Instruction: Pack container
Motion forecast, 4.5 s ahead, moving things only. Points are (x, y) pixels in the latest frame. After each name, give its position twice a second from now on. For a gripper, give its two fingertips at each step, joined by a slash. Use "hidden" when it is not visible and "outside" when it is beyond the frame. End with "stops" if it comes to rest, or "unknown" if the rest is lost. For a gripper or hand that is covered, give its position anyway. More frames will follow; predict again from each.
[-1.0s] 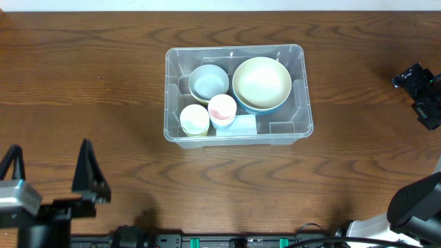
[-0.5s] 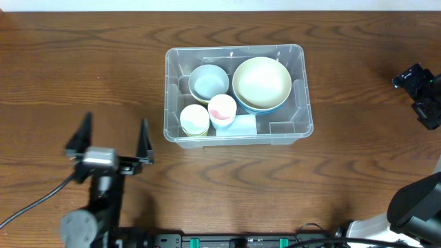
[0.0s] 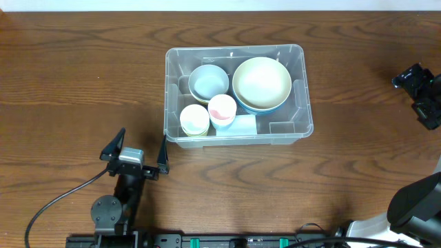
robot's right gripper: (396, 89)/(421, 119) (396, 89)/(421, 119) (396, 89)/(421, 119) (396, 90)/(422, 119) (352, 54)/(386, 73) (358, 41)/(406, 48) (344, 116)/(386, 120) (327, 135)/(365, 137) stops

